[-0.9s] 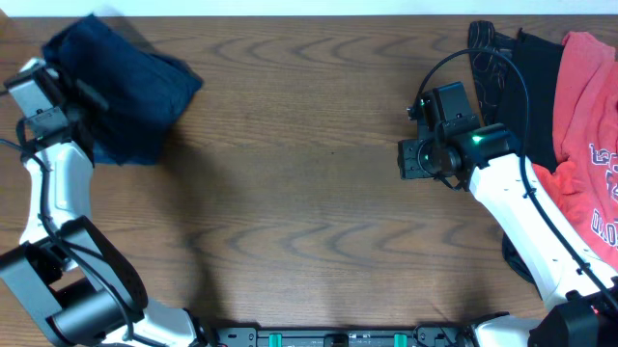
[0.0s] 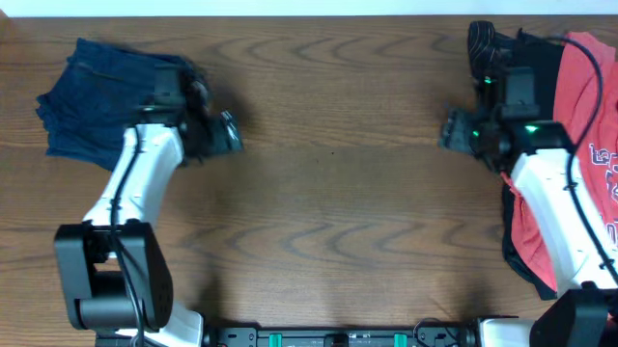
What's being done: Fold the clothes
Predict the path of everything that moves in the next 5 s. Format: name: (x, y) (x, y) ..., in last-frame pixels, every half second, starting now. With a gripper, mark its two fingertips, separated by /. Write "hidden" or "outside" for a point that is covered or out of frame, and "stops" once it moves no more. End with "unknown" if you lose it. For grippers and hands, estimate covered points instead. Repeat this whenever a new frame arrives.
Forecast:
robot's left gripper: (197, 155)/(239, 146) (204, 177)/(254, 178) (185, 194)/(240, 198) stops
robot's right gripper: (449, 136)/(480, 145) (479, 144)/(512, 154) (483, 196)/(537, 213) (474, 234)/(527, 252) (474, 235)/(527, 253) (481, 240)/(535, 260) (478, 244)/(530, 262) (477, 195)/(534, 202) (450, 194)/(507, 185) (453, 195)/(509, 190) (454, 195)/(510, 190)

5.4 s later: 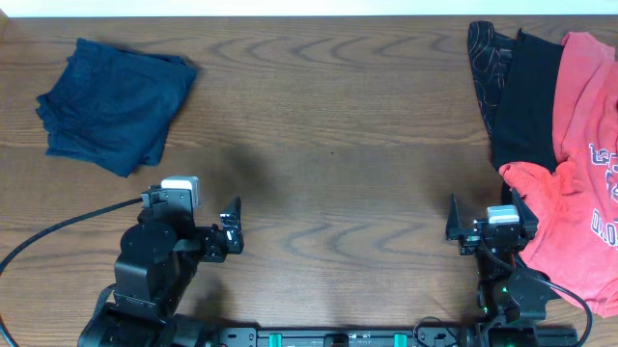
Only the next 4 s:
robot's left gripper: (185, 194)/(240, 199) (184, 197)/(238, 201) (164, 217)/(214, 211) (161, 197)/(211, 192) stops

